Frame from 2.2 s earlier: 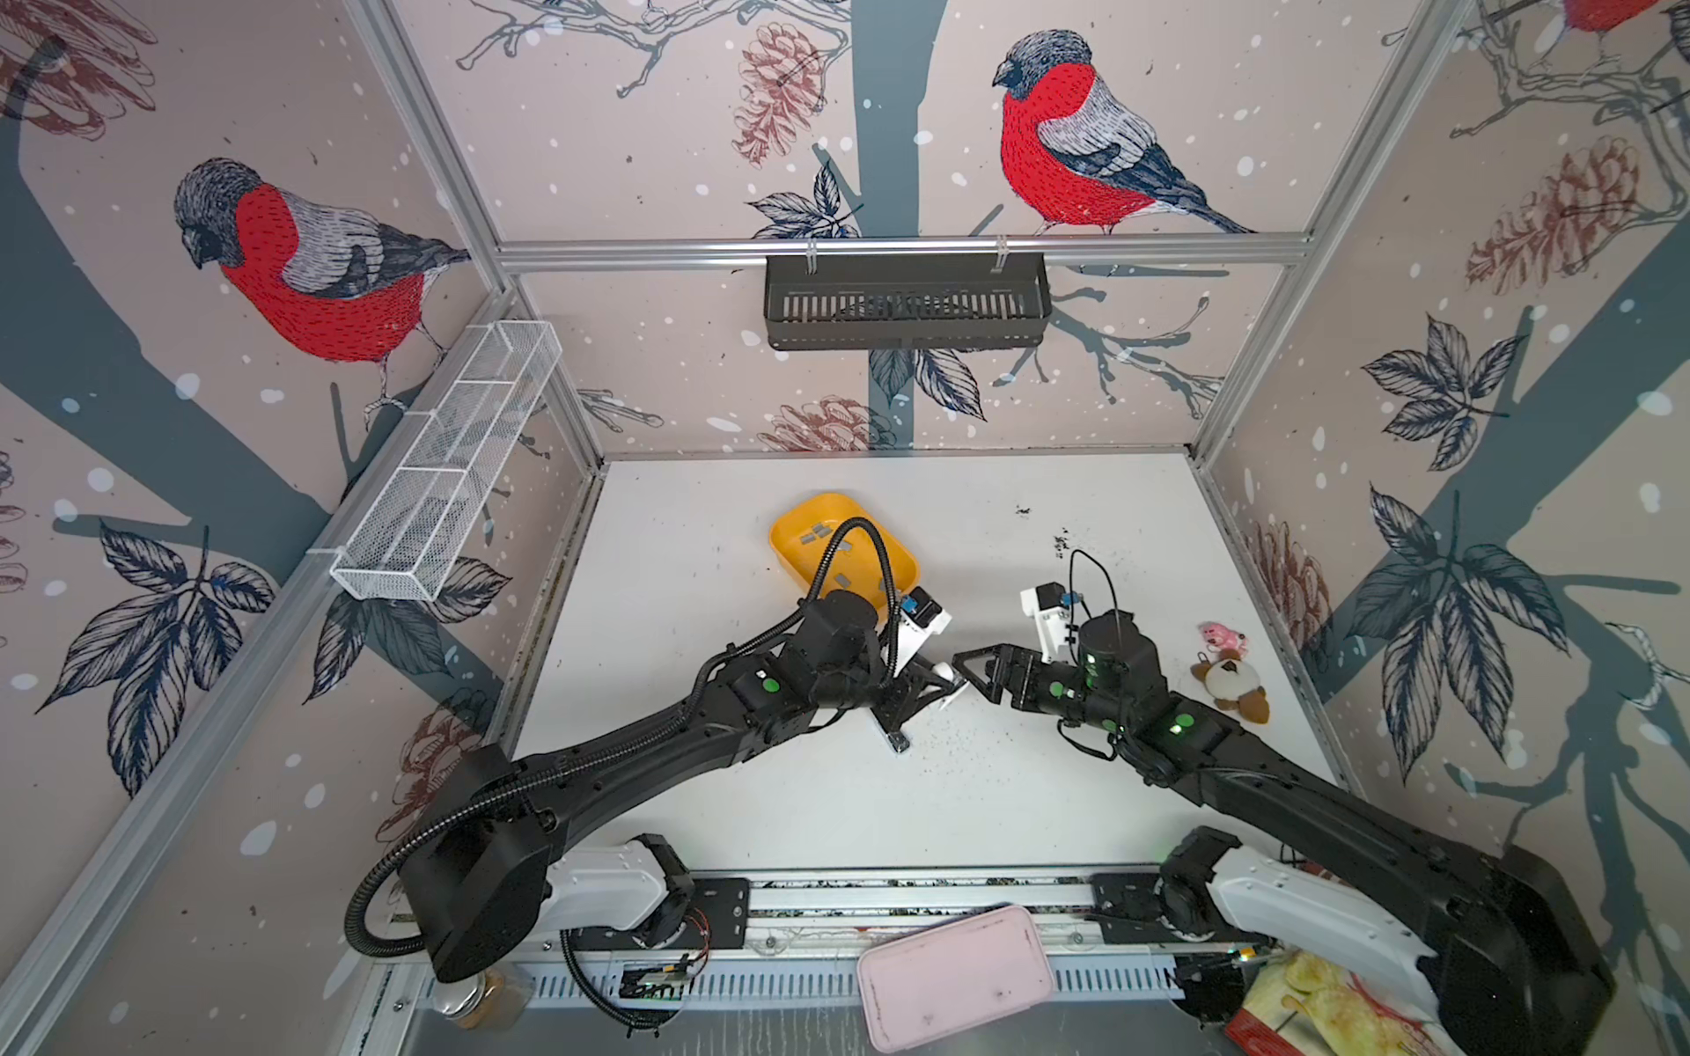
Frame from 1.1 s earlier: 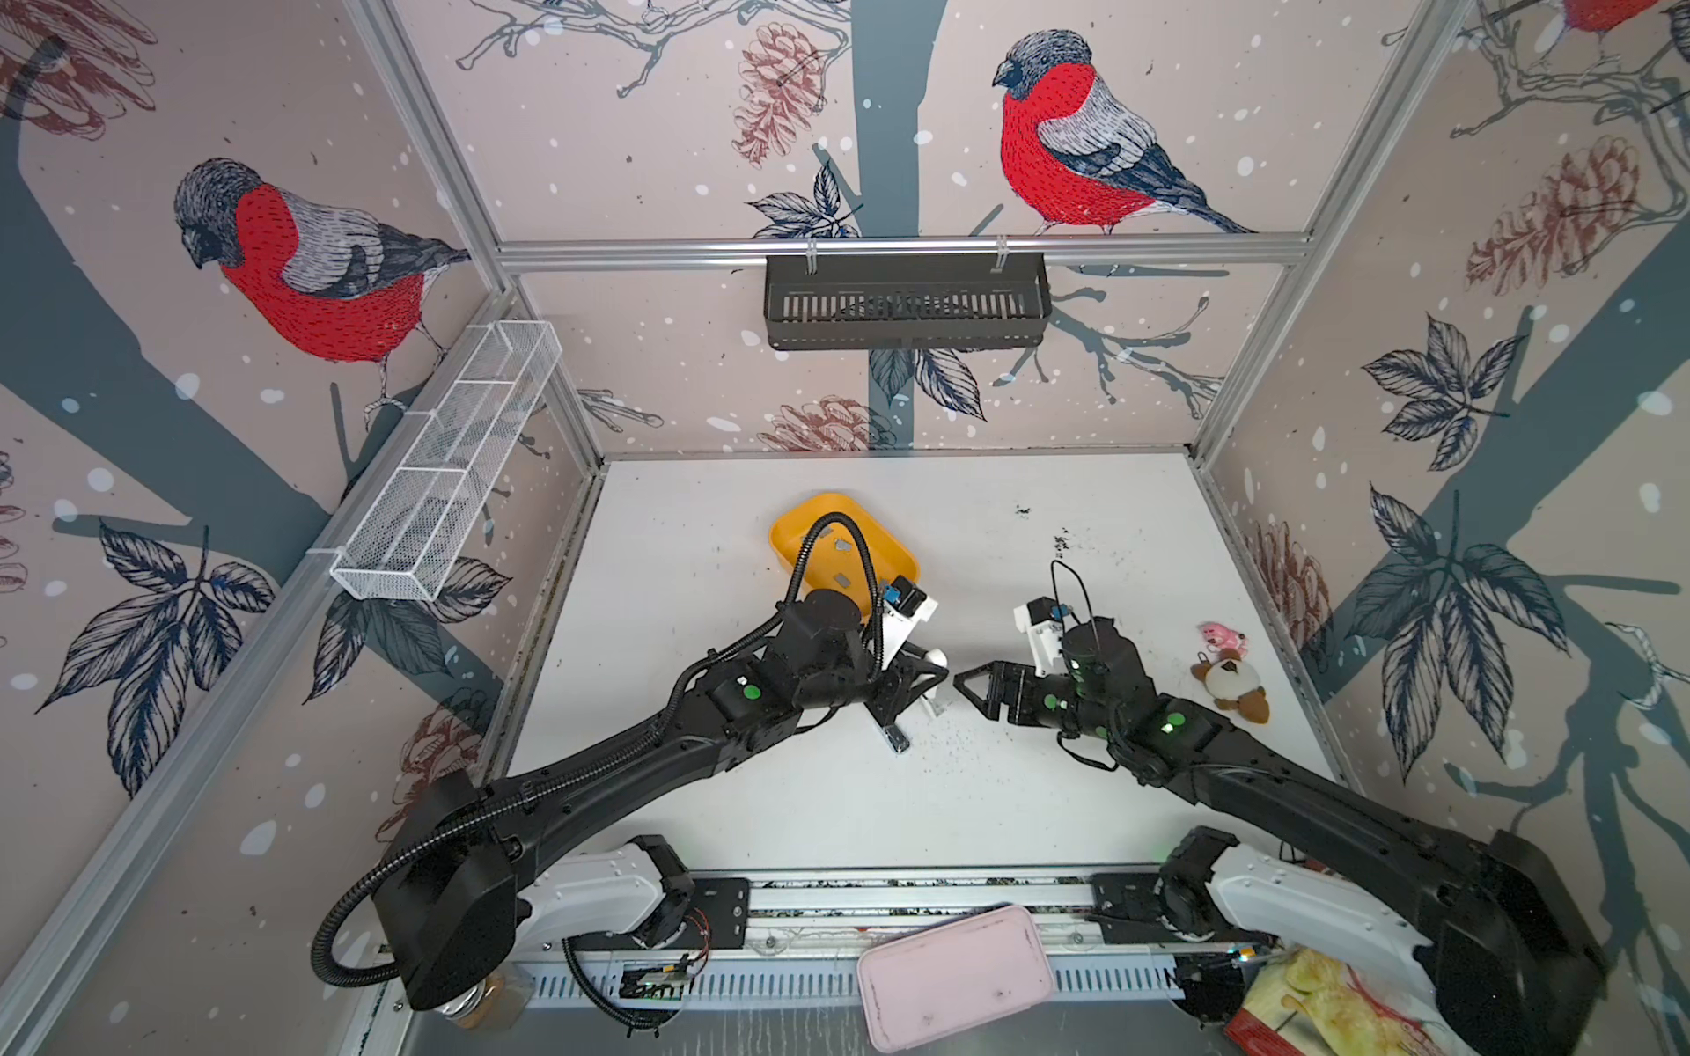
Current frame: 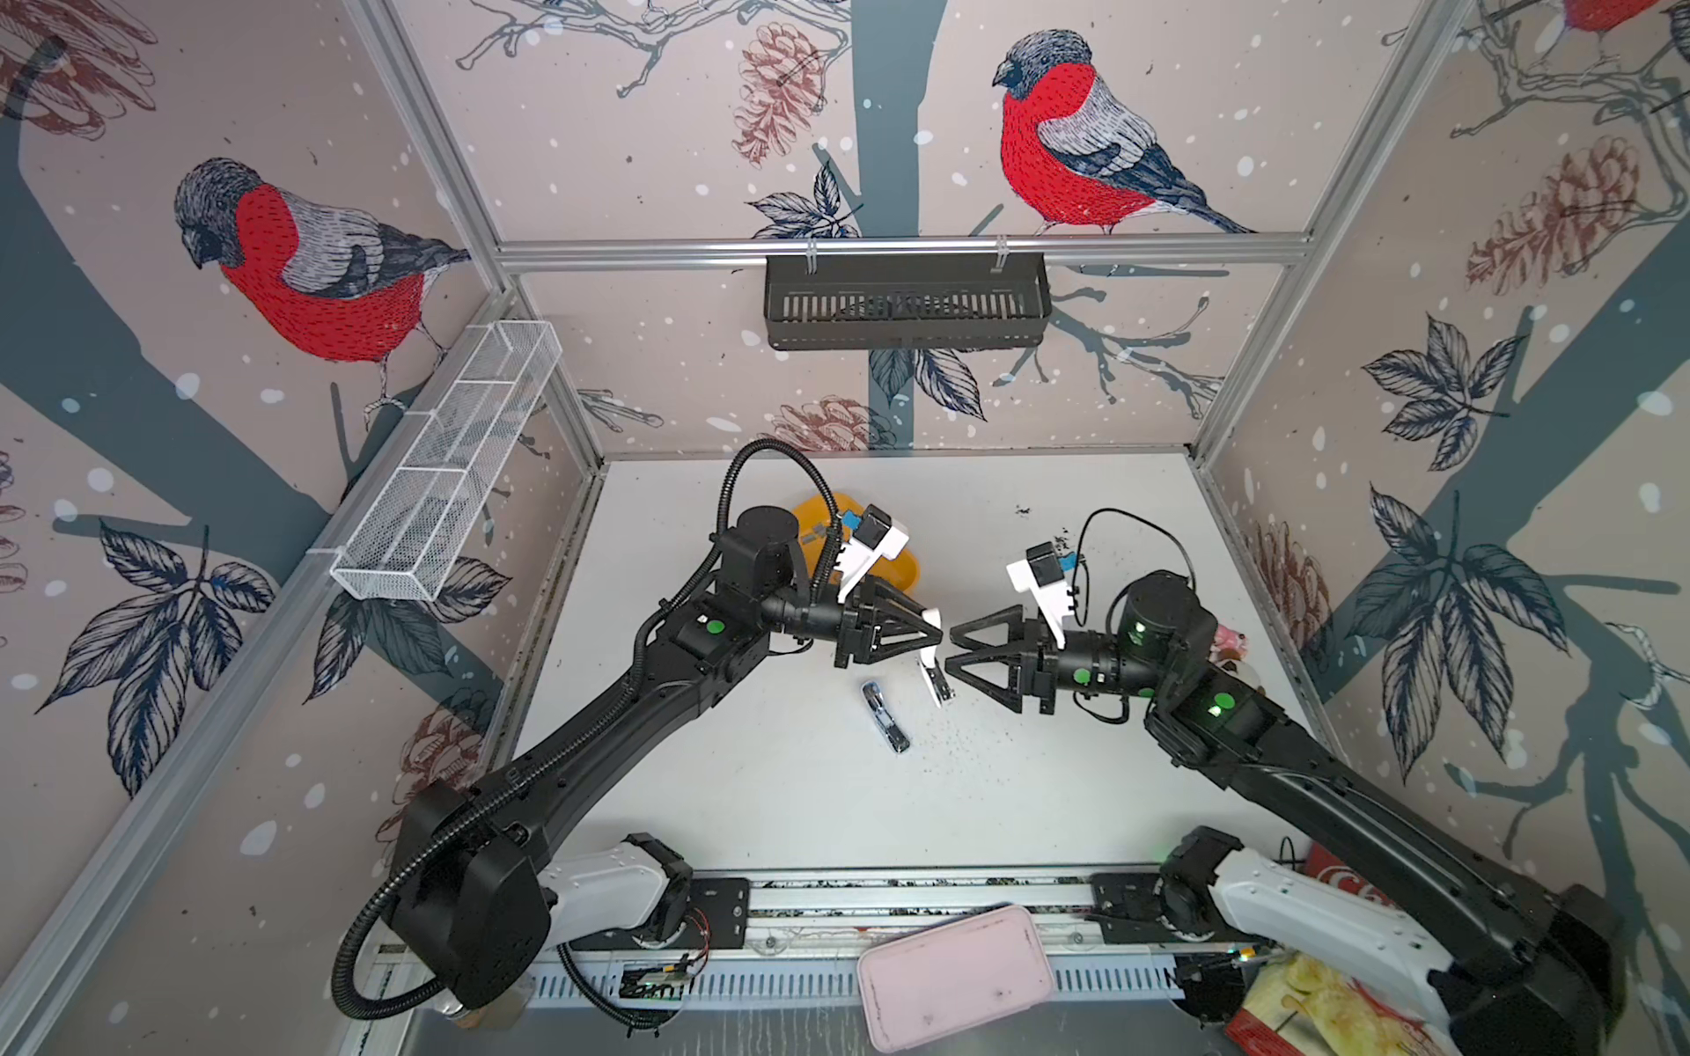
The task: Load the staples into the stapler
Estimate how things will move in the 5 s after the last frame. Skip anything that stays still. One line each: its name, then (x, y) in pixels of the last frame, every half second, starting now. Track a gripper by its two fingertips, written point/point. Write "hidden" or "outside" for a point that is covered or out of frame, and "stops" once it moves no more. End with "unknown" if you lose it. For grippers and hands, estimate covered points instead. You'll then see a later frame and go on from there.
white stapler: (935, 657) (935, 663) (938, 664) (940, 666) (937, 670) (940, 681) (948, 694) hidden hidden hidden (967, 705)
robot's left gripper: (938, 623)/(940, 636) (943, 626)/(943, 637) (947, 632)/(946, 643) (947, 631)/(947, 643) (912, 607)/(934, 652) (837, 646)/(875, 702) (823, 654)/(865, 709) stops
robot's right gripper: (951, 666)/(954, 639) (939, 677)/(939, 655) (930, 672)/(930, 657) (930, 667)/(930, 657) (928, 668)/(931, 658) (916, 668)/(927, 662) (934, 691)/(946, 685) (949, 701)/(961, 696) (954, 702)/(965, 697) stops

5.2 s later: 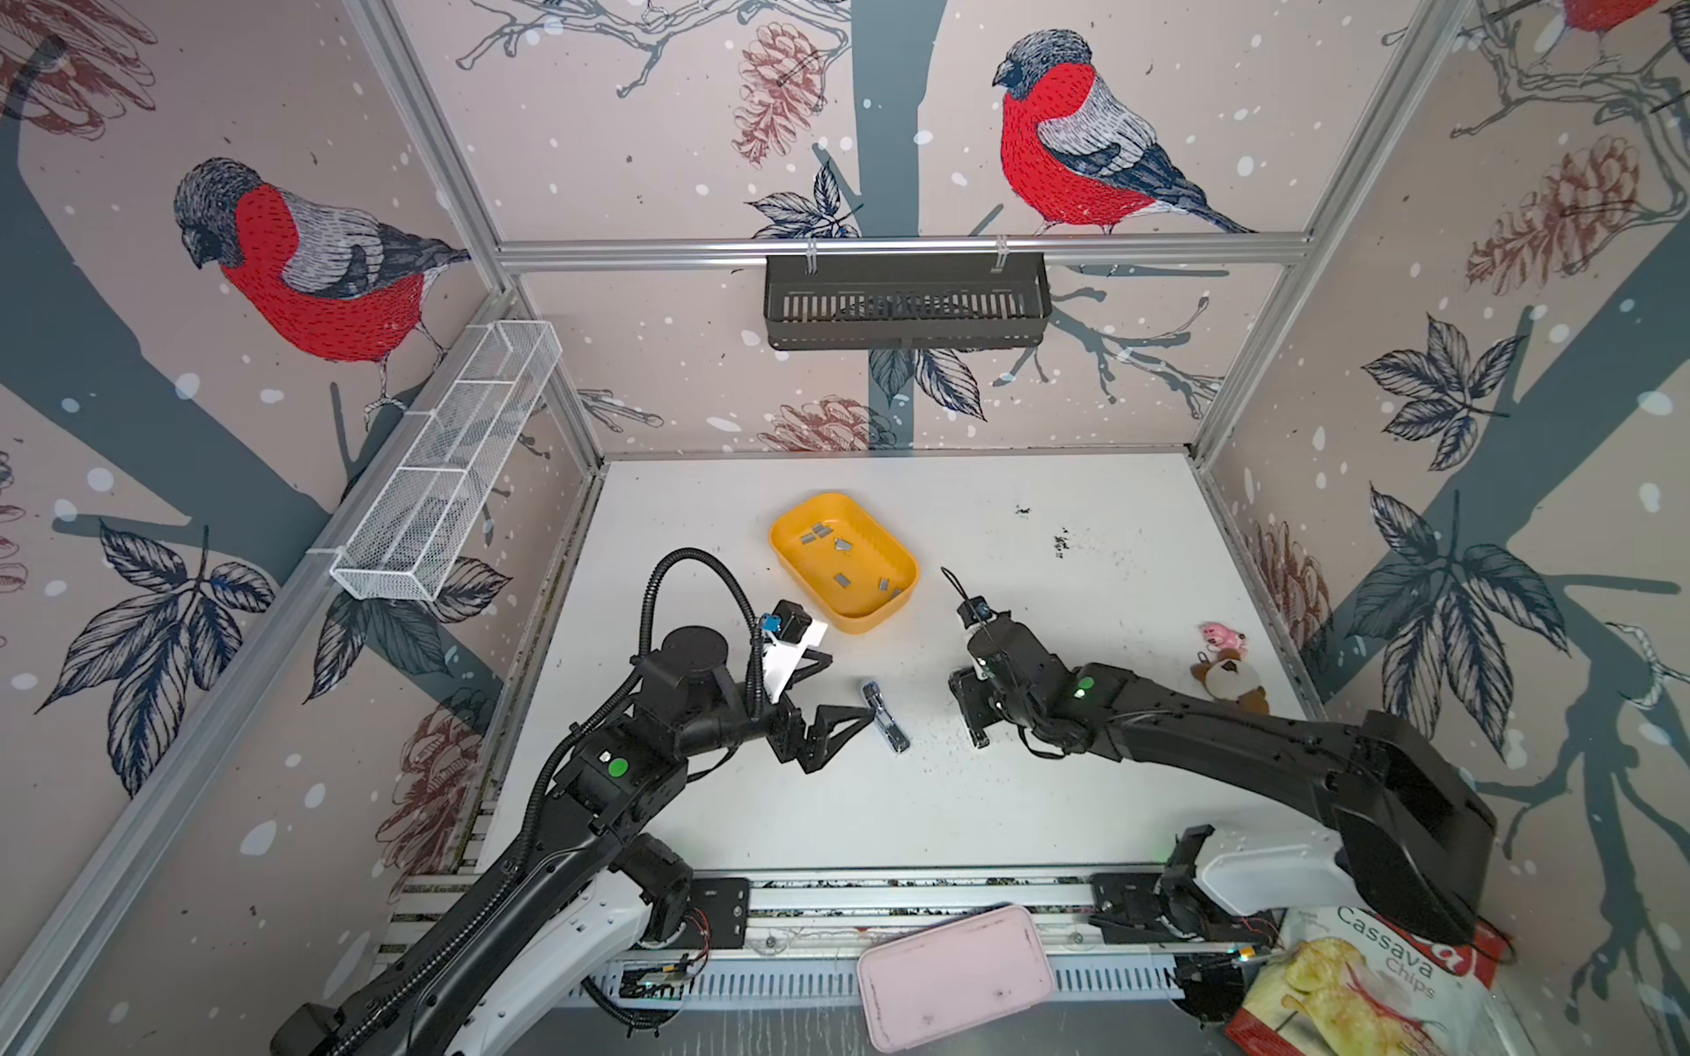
robot's left gripper: (832, 661)/(872, 713) (827, 653)/(871, 685) (833, 579)/(881, 590) (830, 539)/(867, 546) (828, 541)/(860, 549) (834, 535)/(862, 545) (841, 537)/(869, 546) (845, 534)/(865, 541) (848, 530)/(862, 535) (856, 537)/(869, 542) (856, 544)/(865, 547)
robot's right gripper: (950, 681)/(973, 673) (971, 652)/(996, 643) (989, 655)/(1017, 645) (992, 657)/(1021, 646) (993, 656)/(1023, 645) stops

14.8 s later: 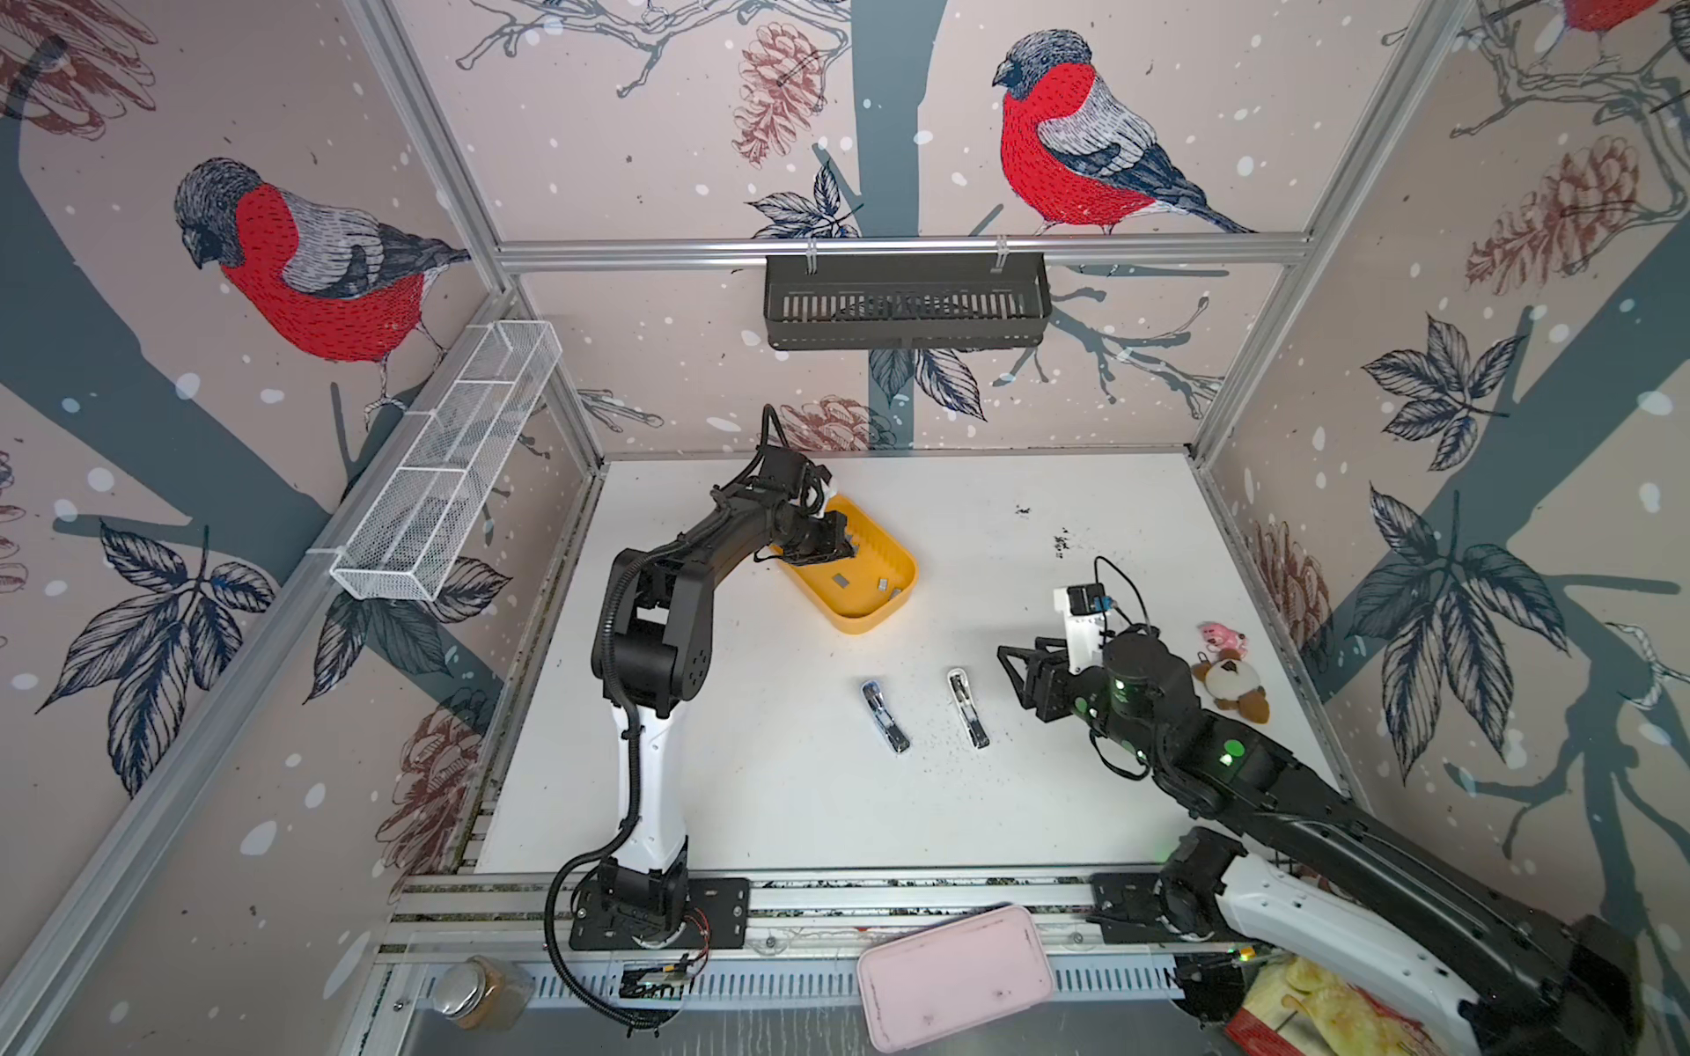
silver staple strip: hidden (863, 565) (879, 578) (887, 578) (896, 582) (900, 589) stops
robot's left gripper: (851, 552)/(852, 551) (861, 565)/(862, 565) (875, 582)/(876, 582) (886, 582)/(886, 582) (893, 585)/(893, 584) stops
robot's right gripper: (1001, 650)/(1034, 643) (1004, 612)/(1025, 614) (973, 589)/(983, 593) (938, 575)/(942, 580) (917, 570)/(920, 575) (910, 572)/(912, 576) stops

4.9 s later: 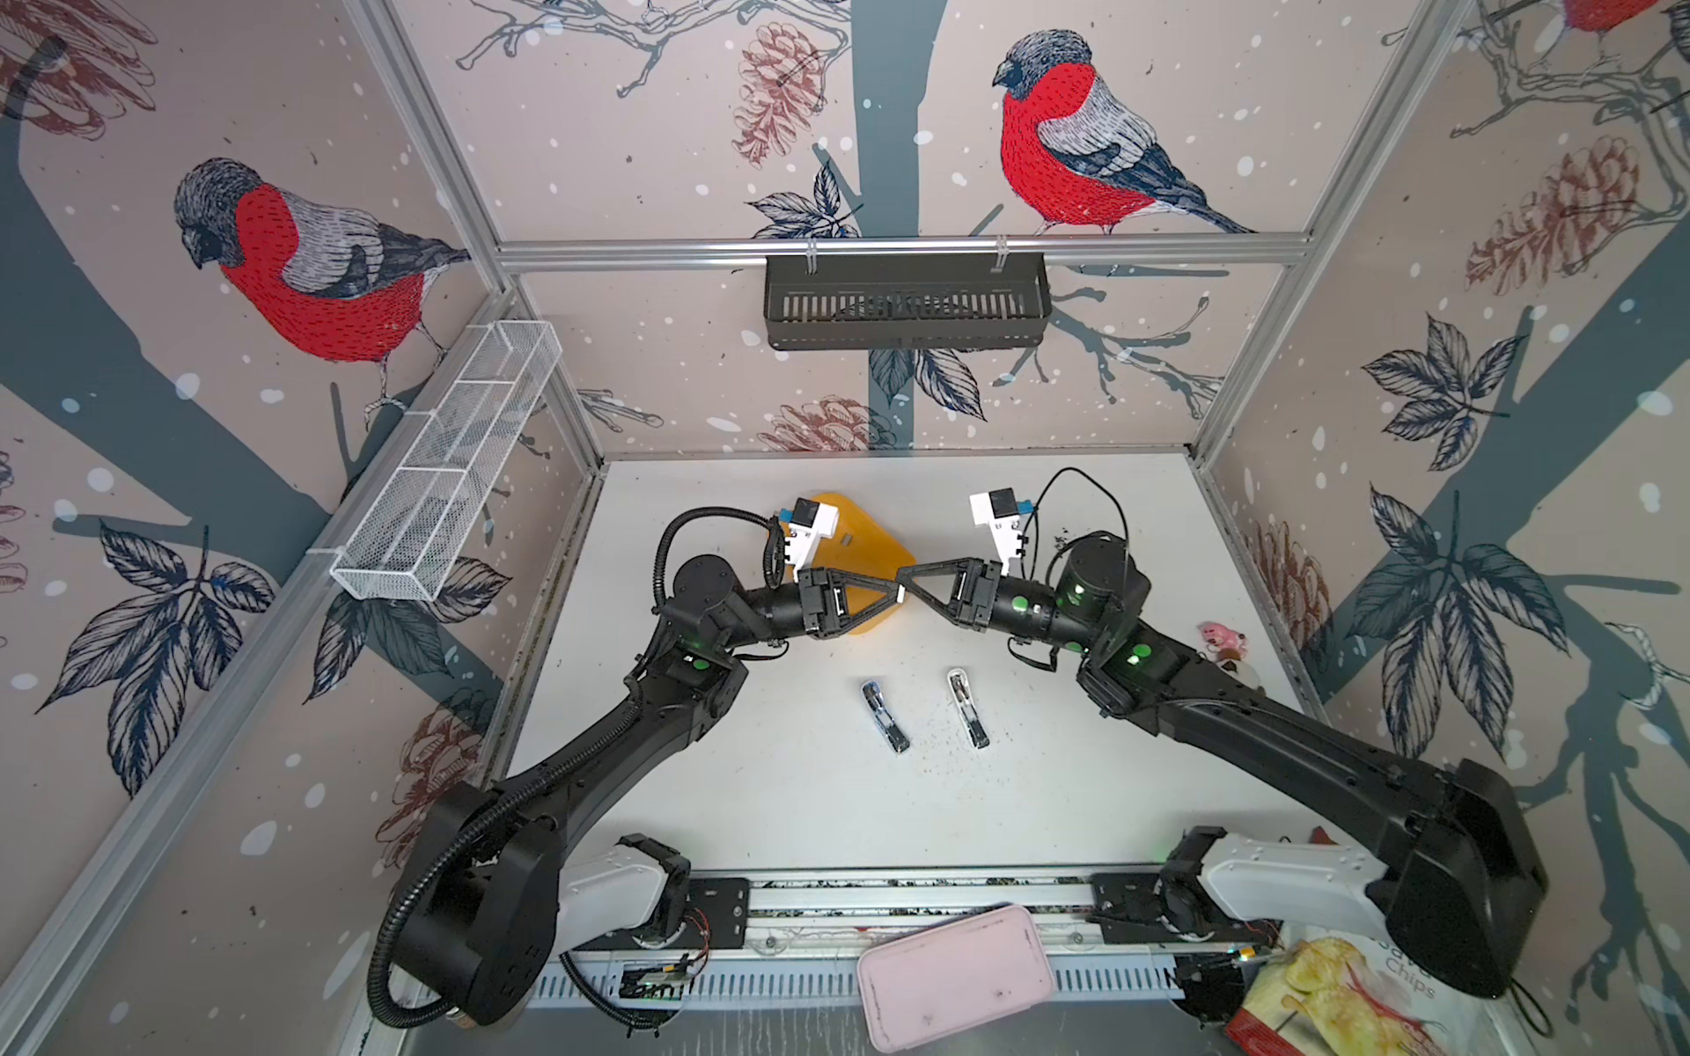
robot's left gripper: (900, 591)/(900, 589) (856, 598)/(859, 594) (791, 616)/(828, 635) (763, 650)/(810, 683) (763, 653)/(808, 692) (761, 645)/(809, 677) (774, 648)/(817, 686) (785, 650)/(826, 687) (801, 661)/(839, 687) stops
robot's right gripper: (903, 578)/(904, 579) (915, 589)/(917, 590) (908, 649)/(913, 647) (899, 685)/(905, 682) (892, 706)/(898, 703) stops

